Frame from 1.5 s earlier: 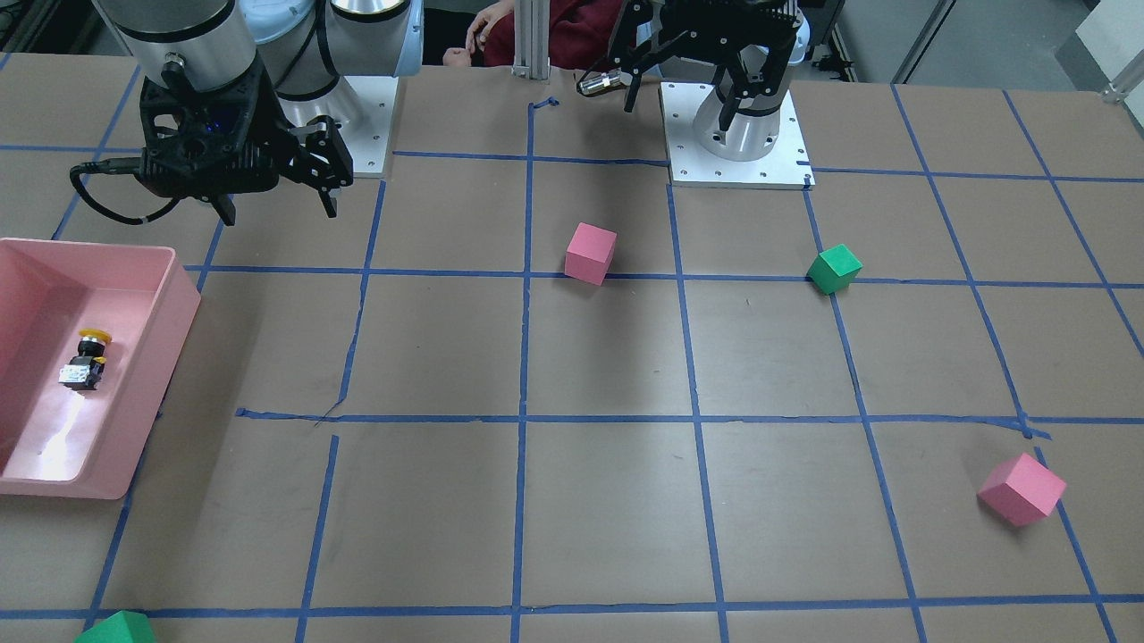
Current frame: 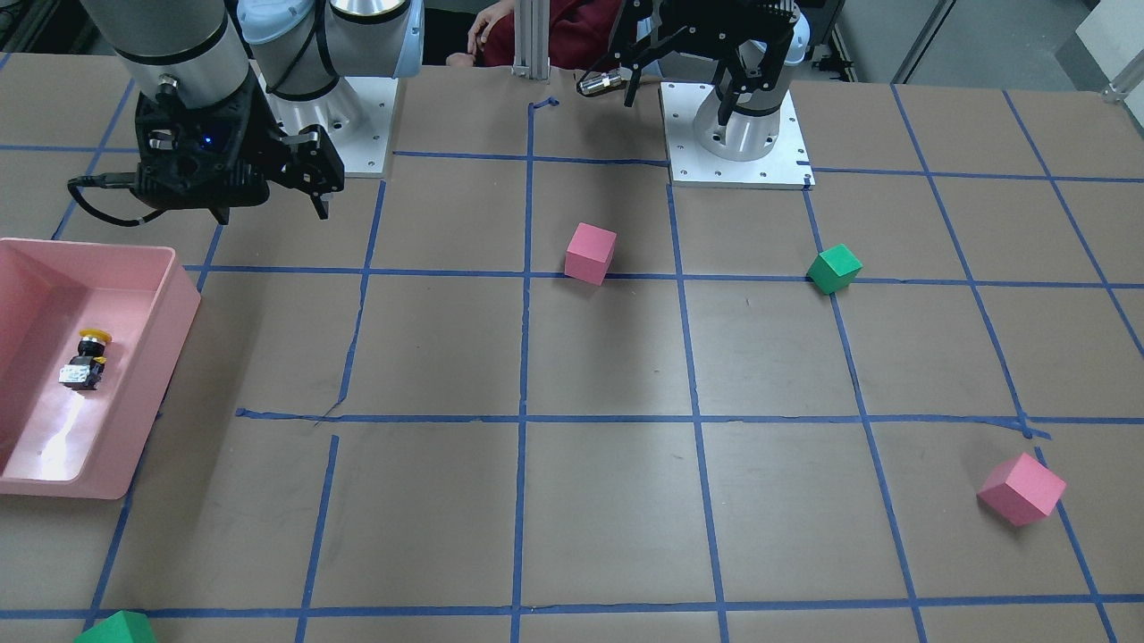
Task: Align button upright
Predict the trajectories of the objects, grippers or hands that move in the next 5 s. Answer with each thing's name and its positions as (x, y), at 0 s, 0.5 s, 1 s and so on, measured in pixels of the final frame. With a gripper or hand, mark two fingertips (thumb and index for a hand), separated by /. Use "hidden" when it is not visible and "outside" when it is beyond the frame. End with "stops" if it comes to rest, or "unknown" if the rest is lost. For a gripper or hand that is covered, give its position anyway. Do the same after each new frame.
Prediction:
yellow-capped black push button: (86, 361) (86, 361) (86, 361) (86, 361) (85, 361) (84, 360) (83, 359) (62, 351) (32, 340) (16, 334) hidden
robot's right gripper: (325, 213)/(234, 218) (274, 227)/(182, 226) (121, 277)/(34, 278) (87, 336)/(8, 337) (97, 360)/(25, 359) (105, 364)/(39, 363) (109, 367)/(55, 365) (87, 369)/(58, 367) (41, 355)/(6, 353) (90, 353)/(50, 354) (304, 406)/(266, 406)

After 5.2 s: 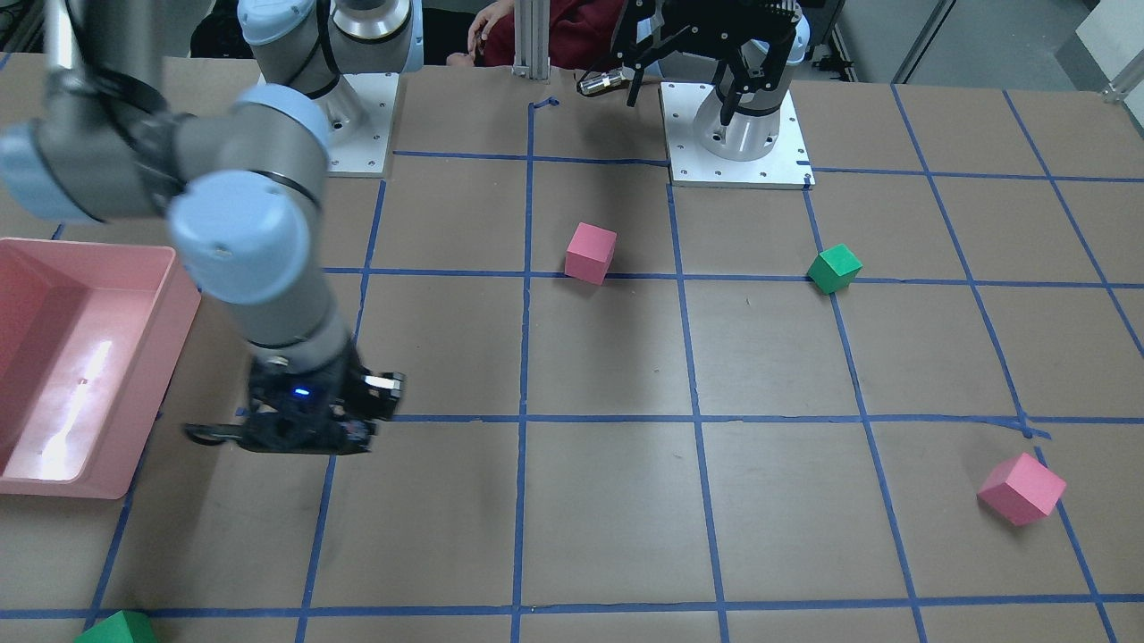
robot's left gripper: (719, 122)/(633, 106) (719, 122)/(633, 106) (719, 122)/(633, 107) (719, 122)/(633, 106) (719, 123)/(633, 107) (713, 131)/(629, 115) (696, 179)/(613, 165) (634, 238)/(555, 225) (602, 273)/(528, 262) (614, 324)/(545, 316) (591, 390)/(526, 389)
robot's right gripper: (398, 433)/(363, 431) (502, 455)/(470, 452) (539, 465)/(509, 462) (551, 471)/(522, 468) (563, 465)/(520, 467) (565, 449)/(495, 454) (477, 405)/(401, 409) (390, 296)/(308, 299) (339, 258)/(250, 262) (329, 239)/(238, 242) (337, 239)/(248, 243)

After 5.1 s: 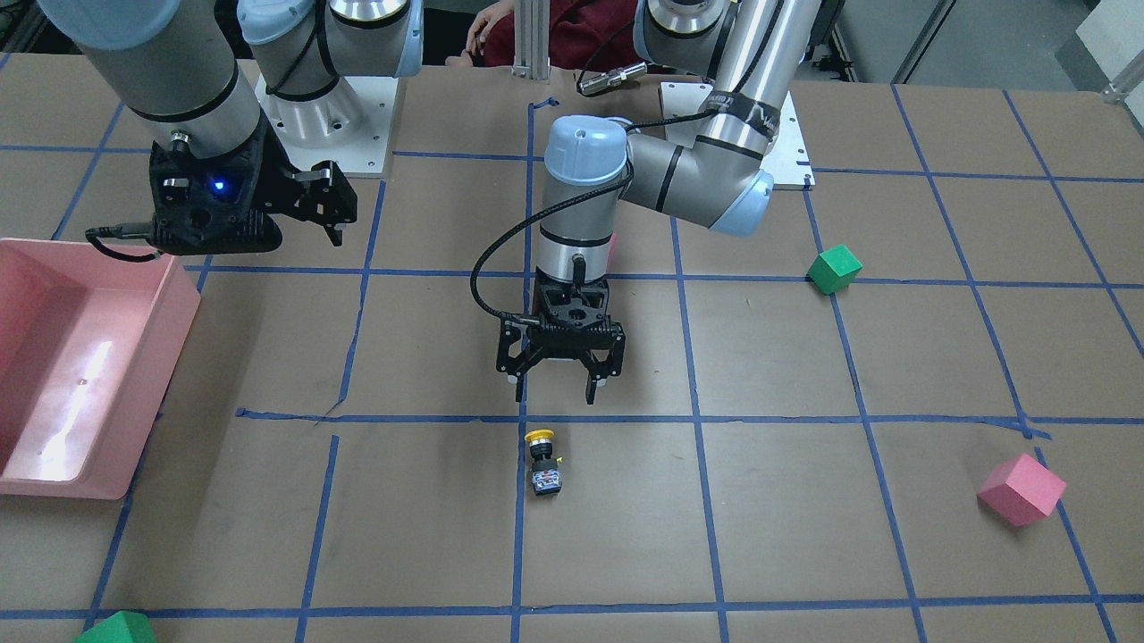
human hand: (481, 46)/(468, 54) (481, 45)/(468, 52) (476, 28)/(463, 33) (472, 14)/(459, 18) outside outside outside outside outside outside outside
robot's left gripper: (587, 402)/(523, 401) (581, 442)/(518, 442) (575, 453)/(516, 451) (562, 452)/(526, 450) (552, 453)/(529, 451) (550, 453)/(525, 451) (561, 403)/(538, 400) (548, 375)/(524, 371) (539, 395)/(516, 392) (561, 409)/(537, 407) (549, 412)/(526, 410)
robot's right gripper: (337, 239)/(249, 243) (334, 240)/(245, 245) (332, 239)/(243, 244) (336, 233)/(247, 236) (336, 228)/(247, 232) (349, 223)/(261, 229) (367, 223)/(282, 232) (325, 224)/(236, 221) (299, 233)/(208, 218) (308, 238)/(219, 224) (327, 240)/(239, 232)

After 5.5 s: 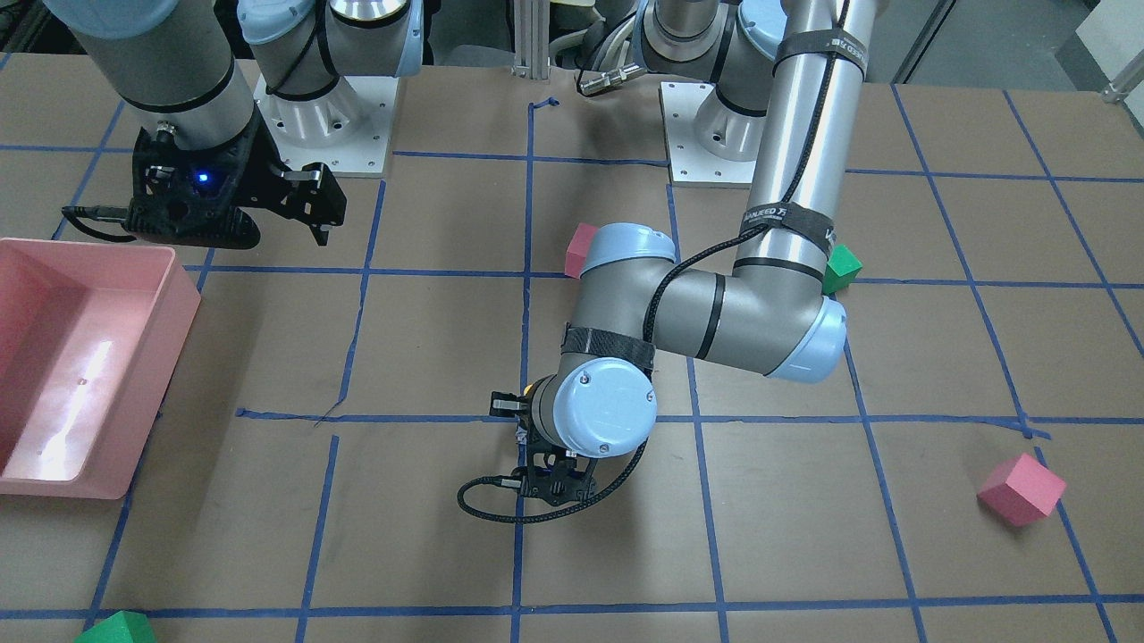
yellow-capped black push button: (533, 404) (533, 409) (534, 413) (536, 414) (538, 414) (536, 421) (533, 428) stops
robot's left gripper: (550, 409)/(527, 407) (546, 405)/(523, 403) (547, 417)/(523, 415) (550, 418)/(527, 417) (554, 417)/(531, 417) (549, 426)/(512, 426) (576, 429)/(505, 429) (675, 363)/(592, 354) (755, 235)/(660, 217) (760, 198)/(667, 175) (772, 211)/(679, 189)
robot's right gripper: (322, 239)/(233, 232) (311, 244)/(218, 240) stops

